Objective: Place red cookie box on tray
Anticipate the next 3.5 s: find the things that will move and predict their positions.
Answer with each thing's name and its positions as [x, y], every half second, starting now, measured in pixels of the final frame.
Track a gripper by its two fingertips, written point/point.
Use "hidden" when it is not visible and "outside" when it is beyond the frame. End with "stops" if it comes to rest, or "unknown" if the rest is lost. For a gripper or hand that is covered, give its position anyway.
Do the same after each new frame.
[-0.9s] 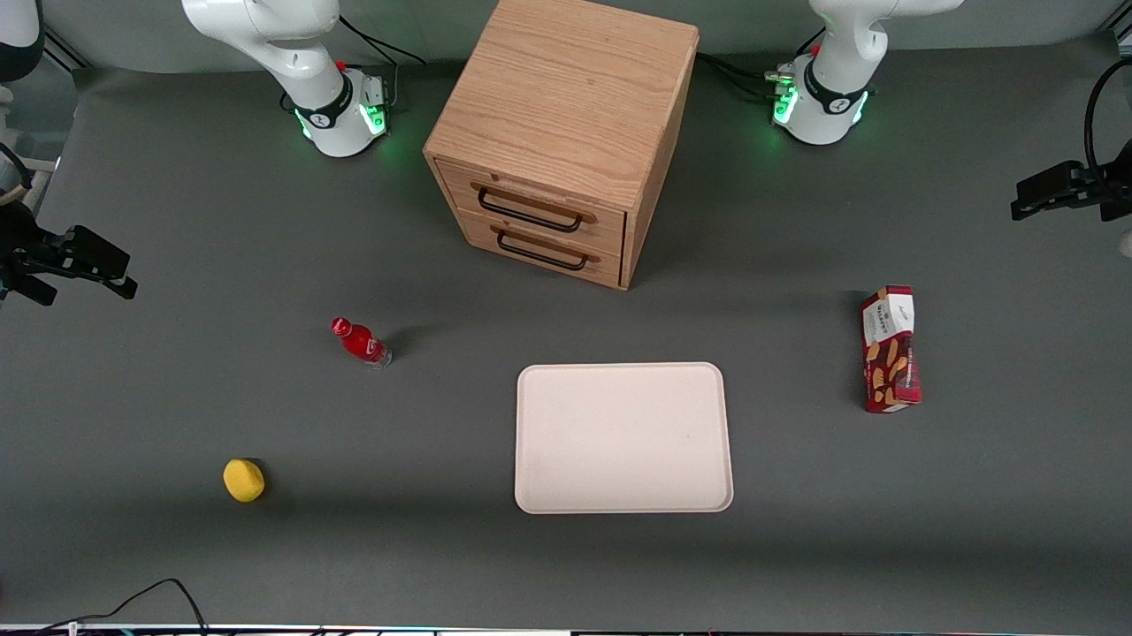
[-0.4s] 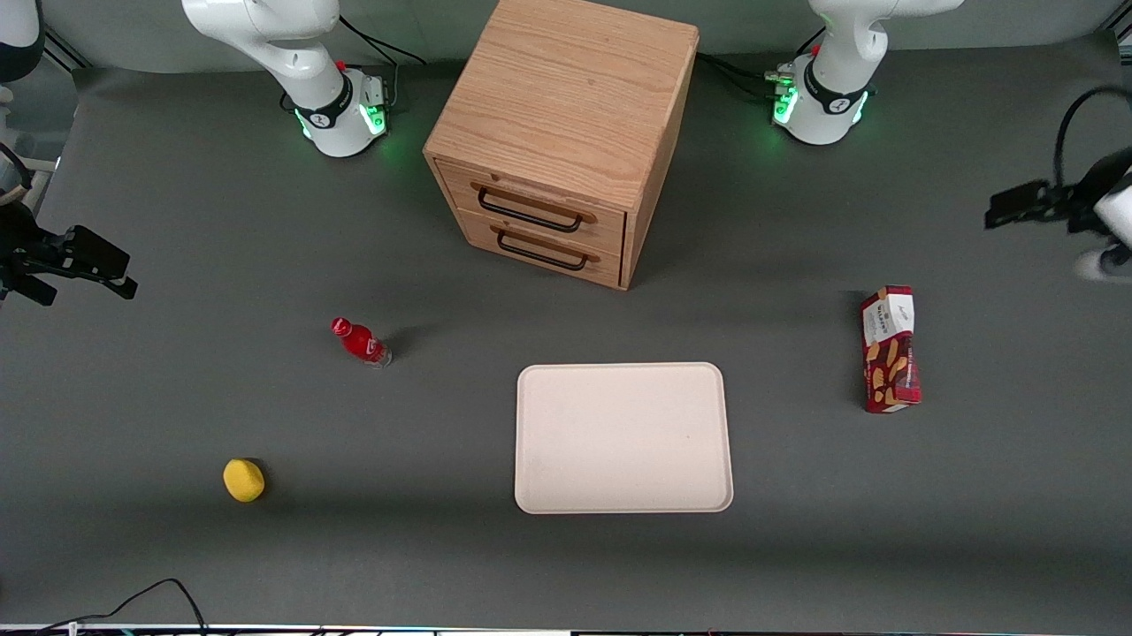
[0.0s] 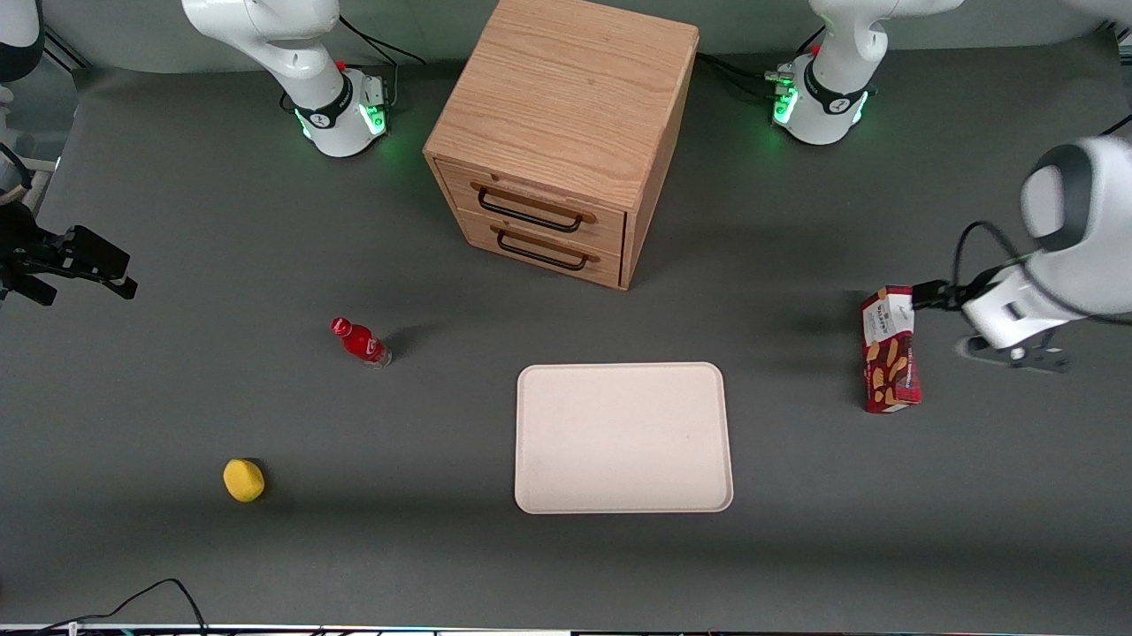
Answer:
red cookie box: [890, 350] [890, 350] [912, 328] [935, 305] [842, 358] [736, 421] [715, 430] [713, 428]
right gripper: [906, 304]/[916, 288] [869, 330]/[881, 319] [902, 308]/[913, 296] [936, 285]/[947, 272] [835, 337]/[847, 326] [718, 400]/[733, 392] [700, 411]/[718, 402] [786, 356]/[797, 344]

